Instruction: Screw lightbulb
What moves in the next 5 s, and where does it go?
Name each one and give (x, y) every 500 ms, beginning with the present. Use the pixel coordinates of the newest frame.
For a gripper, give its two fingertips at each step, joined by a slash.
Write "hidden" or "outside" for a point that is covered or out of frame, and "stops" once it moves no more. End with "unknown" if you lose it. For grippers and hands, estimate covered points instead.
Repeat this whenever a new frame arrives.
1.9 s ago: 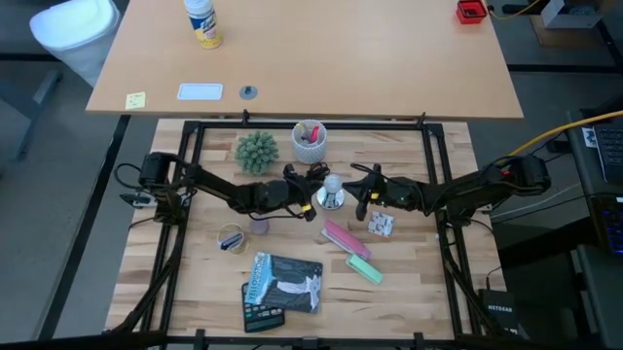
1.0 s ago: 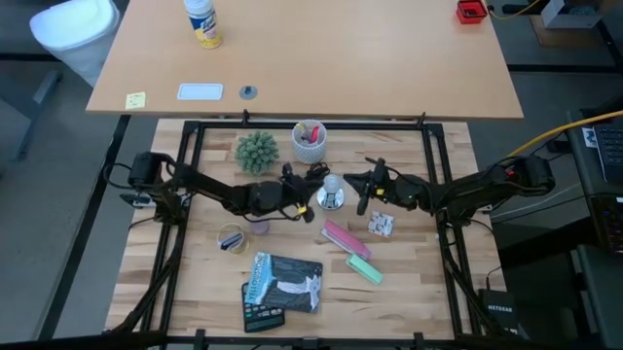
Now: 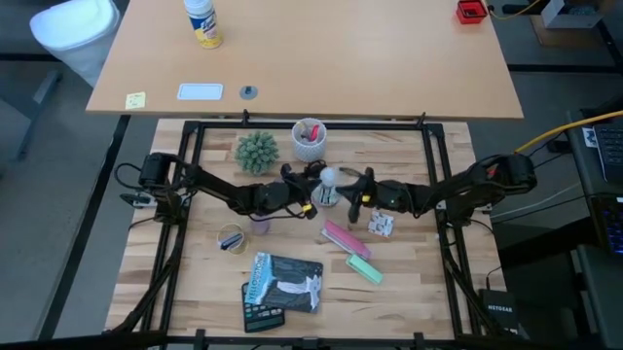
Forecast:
robot's right gripper: (335, 189)/(336, 188) (335, 191)/(335, 190) (340, 175)/(341, 174) (338, 176)/(339, 175) (335, 185)/(336, 184) (337, 176)/(338, 175) (341, 171)/(341, 170) (337, 178)/(338, 177) (334, 187)/(335, 186) (341, 169)/(342, 168) (338, 174)/(339, 173)

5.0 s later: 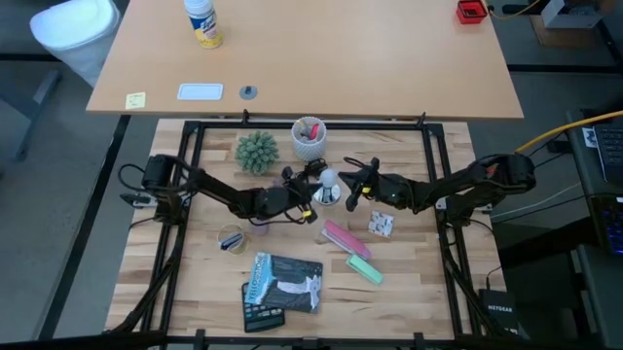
robot's left gripper: (322, 185)/(322, 185) (320, 175)/(320, 175) (322, 172)/(322, 172) (323, 191)/(323, 191) (322, 181)/(322, 181) (319, 175)/(319, 175) (317, 171)/(317, 171) (316, 166)/(316, 166) (321, 157)/(321, 157) (322, 166)/(322, 166) (325, 184)/(325, 184)
robot's right gripper: (338, 174)/(339, 173) (334, 187)/(335, 186) (336, 179)/(336, 178) (342, 170)/(343, 169) (338, 176)/(339, 175) (330, 185)/(330, 183) (330, 190)/(331, 188) (330, 193)/(331, 191) (330, 189)/(331, 188) (335, 178)/(336, 177) (339, 171)/(340, 170)

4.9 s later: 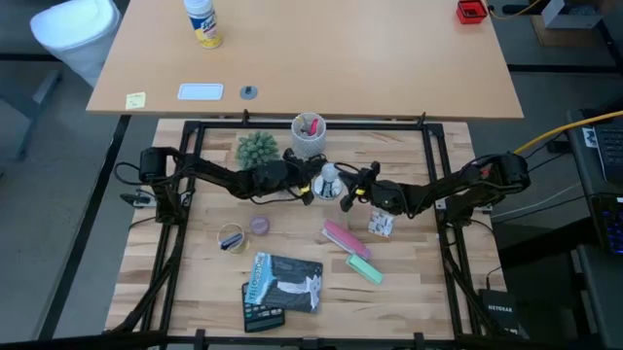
robot's left gripper: (323, 176)/(323, 176) (326, 194)/(326, 194) (322, 163)/(322, 163) (318, 162)/(318, 162) (322, 180)/(322, 180) (327, 193)/(327, 193) (321, 160)/(321, 160) (320, 171)/(320, 171) (323, 187)/(323, 187) (327, 183)/(327, 183) (323, 160)/(323, 160)
robot's right gripper: (338, 173)/(339, 172) (339, 169)/(340, 168) (336, 185)/(337, 183) (331, 185)/(332, 183) (338, 176)/(339, 175) (338, 170)/(339, 169) (336, 188)/(337, 187) (334, 182)/(335, 181) (336, 176)/(338, 175) (338, 171)/(339, 170) (334, 189)/(335, 187)

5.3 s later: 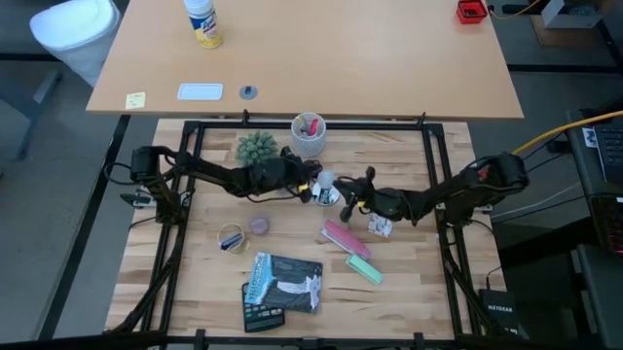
bundled black power cord: (310, 171) (310, 171) (310, 171) (310, 171) (310, 171) (310, 171) (307, 176) (306, 180) (305, 180) (304, 180) (305, 186)
robot's left gripper: (319, 168)/(319, 168) (320, 179)/(320, 179) (324, 194)/(324, 194) (324, 174)/(324, 174) (319, 169)/(319, 169) (319, 179)/(319, 179) (321, 184)/(321, 184) (321, 189)/(321, 189) (323, 177)/(323, 177) (321, 170)/(321, 170) (323, 179)/(323, 179)

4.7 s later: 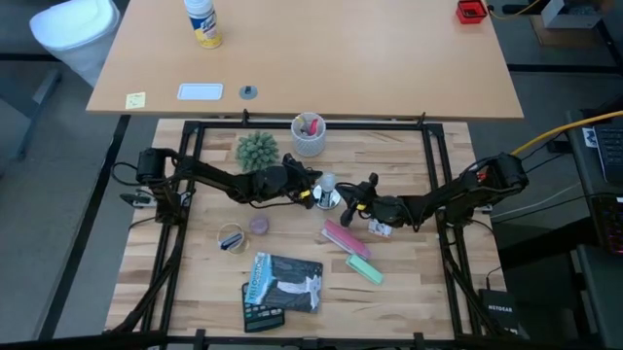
bundled black power cord: (304, 181) (306, 190) (307, 200) (308, 205) stops
robot's left gripper: (322, 174)/(322, 174) (324, 184)/(324, 184) (325, 187)/(325, 187) (326, 177)/(326, 177) (323, 168)/(323, 168) (323, 175)/(323, 175) (325, 185)/(325, 185) (327, 194)/(327, 194) (330, 188)/(330, 188) (329, 167)/(329, 167) (330, 159)/(330, 159)
robot's right gripper: (335, 186)/(336, 185) (340, 179)/(341, 178) (339, 174)/(341, 172) (340, 187)/(341, 185) (337, 196)/(338, 195) (337, 192)/(338, 190) (340, 188)/(341, 187) (343, 178)/(345, 177) (345, 185)/(346, 183) (355, 186)/(356, 185) (349, 189)/(350, 187)

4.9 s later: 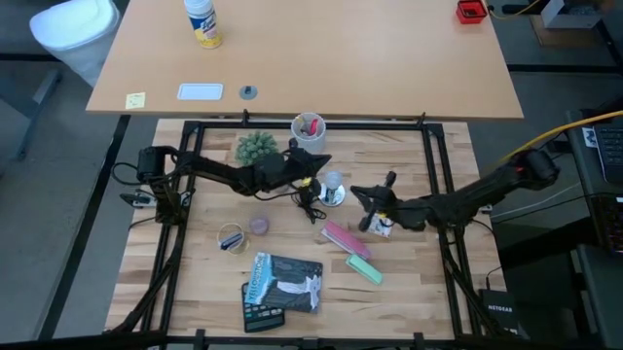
robot's left gripper: (331, 156)/(331, 156) (327, 167)/(327, 167) (328, 174)/(328, 174) (329, 183)/(329, 183) (329, 184)/(329, 184) (329, 184)/(329, 184) (329, 182)/(329, 182) stops
robot's right gripper: (351, 188)/(352, 186) (341, 190)/(342, 188) (343, 181)/(345, 180) (343, 173)/(345, 172) (341, 171)/(342, 170) stops

